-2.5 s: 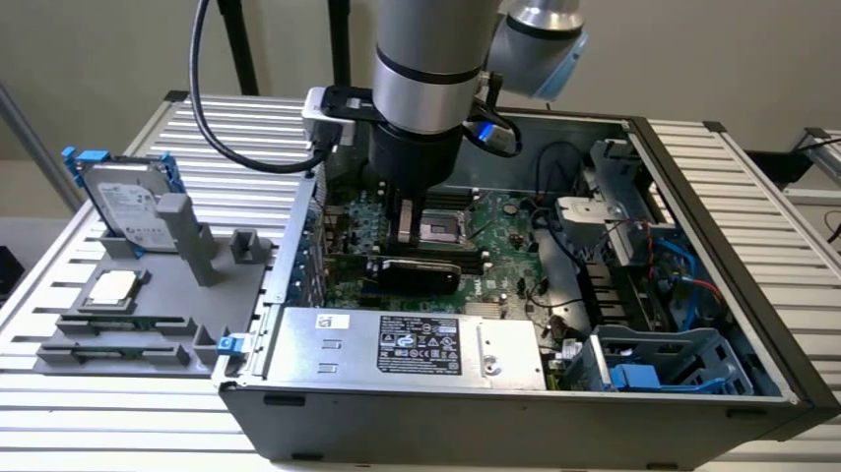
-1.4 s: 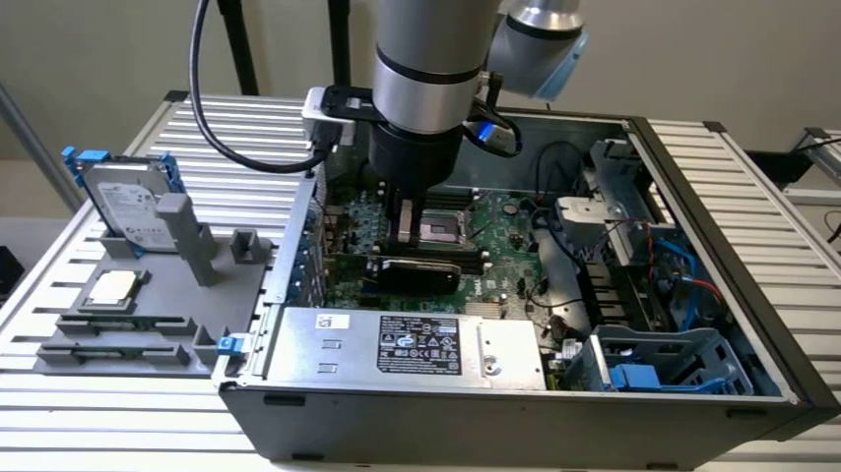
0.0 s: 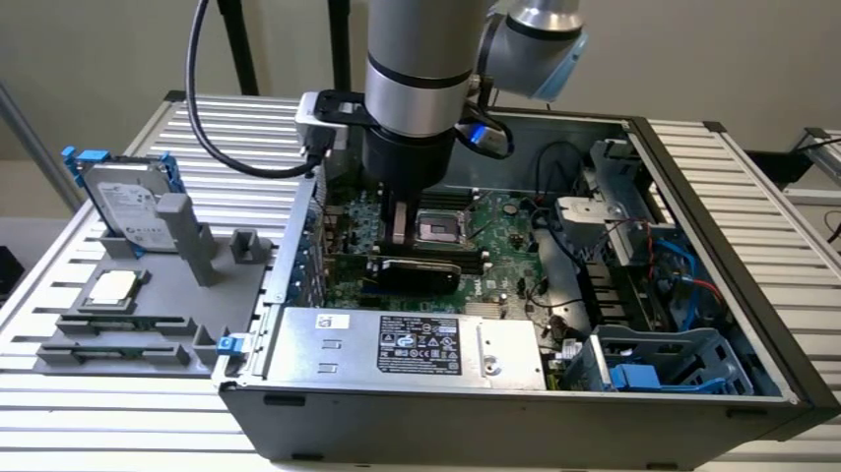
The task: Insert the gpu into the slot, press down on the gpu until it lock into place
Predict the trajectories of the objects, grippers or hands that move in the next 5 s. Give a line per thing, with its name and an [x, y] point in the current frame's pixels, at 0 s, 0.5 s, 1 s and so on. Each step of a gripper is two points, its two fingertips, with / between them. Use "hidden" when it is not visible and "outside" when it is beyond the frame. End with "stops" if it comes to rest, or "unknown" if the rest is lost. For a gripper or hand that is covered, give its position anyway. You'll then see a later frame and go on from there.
gripper: [394, 245]/[394, 246] [394, 248]/[394, 249] [394, 249]/[394, 250] [394, 250]/[394, 251] [393, 252]/[393, 253] [393, 253]/[393, 254] [393, 246]/[393, 246] [391, 245]/[391, 245] [383, 247]/[383, 248] [374, 248]/[374, 248] [365, 248]/[365, 248]

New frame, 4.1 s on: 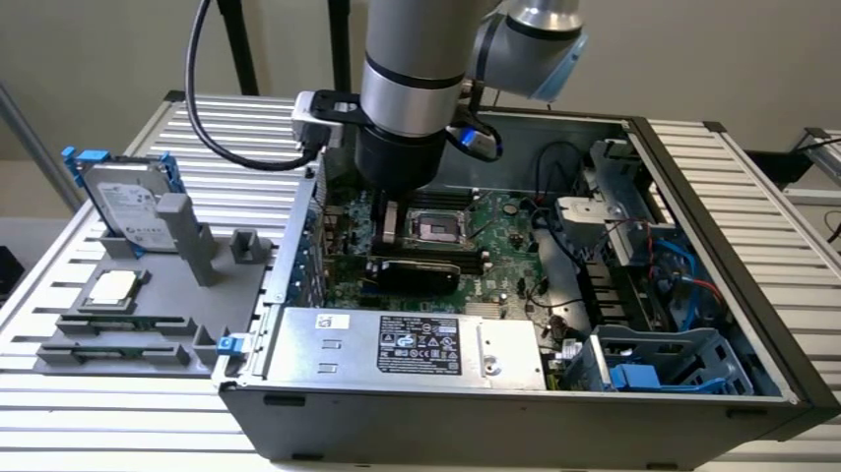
gripper: [382, 247]/[382, 248] [372, 248]/[372, 248] [363, 248]/[363, 248] [354, 247]/[354, 248] [347, 247]/[347, 247] [342, 245]/[342, 245] [338, 243]/[338, 244] stops

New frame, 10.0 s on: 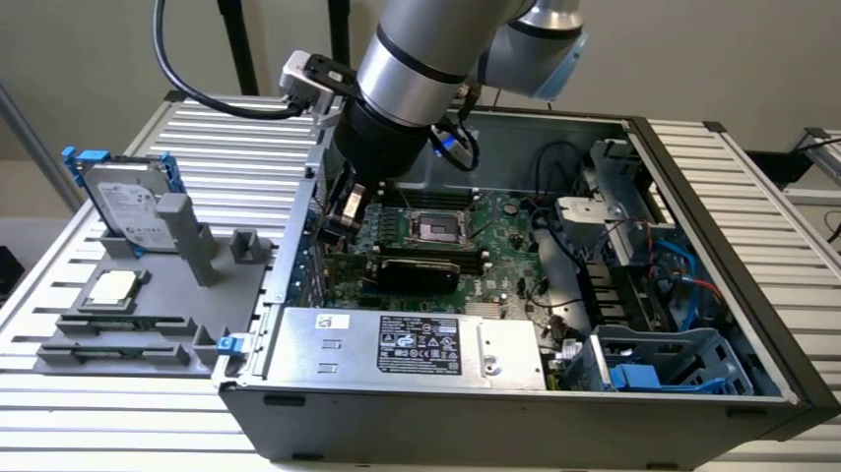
gripper: [330, 235]/[330, 236] [330, 234]/[330, 235] [329, 235]/[329, 235] [328, 235]/[328, 236] [329, 236]/[329, 236] [331, 236]/[330, 236] [334, 230]/[334, 231] [344, 230]/[344, 230] [359, 233]/[359, 233] [374, 236]/[374, 236] [387, 237]/[387, 238]

